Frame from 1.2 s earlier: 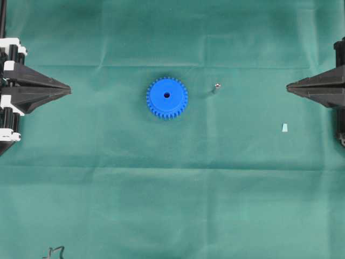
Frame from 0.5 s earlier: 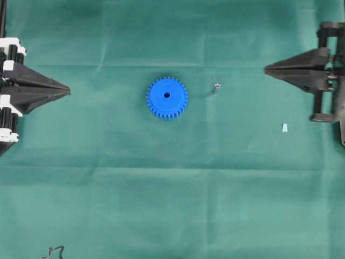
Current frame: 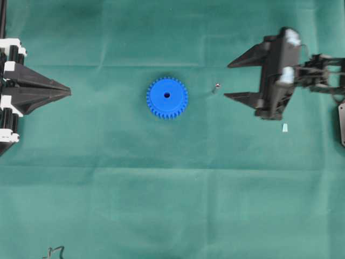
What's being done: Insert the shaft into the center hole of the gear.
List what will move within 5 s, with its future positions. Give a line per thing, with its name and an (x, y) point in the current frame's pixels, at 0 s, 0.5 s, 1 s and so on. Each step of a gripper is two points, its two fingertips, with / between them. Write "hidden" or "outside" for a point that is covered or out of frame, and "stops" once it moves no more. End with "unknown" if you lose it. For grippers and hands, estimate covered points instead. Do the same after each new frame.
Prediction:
small metal shaft: (217, 87) (217, 87) (217, 88) (217, 87) (213, 81) (191, 81) (169, 81) (167, 85) (164, 88) (163, 91) (163, 92)
right gripper: (227, 66)/(224, 94) (217, 75)/(214, 101) (216, 78)/(213, 97) (213, 83)/(213, 89) (209, 76)/(208, 83) (187, 76)/(186, 84) (165, 77)/(164, 84) (162, 79)/(162, 87) (160, 82)/(160, 90) (159, 85)/(159, 93) (158, 87)/(158, 94)

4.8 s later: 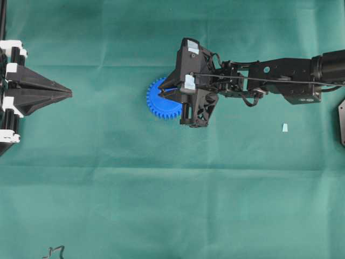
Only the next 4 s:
small metal shaft: (163, 92) (164, 90) (165, 86) (165, 88) (163, 89) (163, 90) (165, 90) (167, 93) (167, 93)
right gripper: (158, 87)/(158, 94) (159, 85)/(159, 92) (162, 80)/(161, 87) (161, 83)/(160, 90) (159, 84)/(158, 91) (159, 84)/(159, 91) (161, 85)/(160, 92) (163, 87)/(163, 94) (163, 87)/(163, 94)

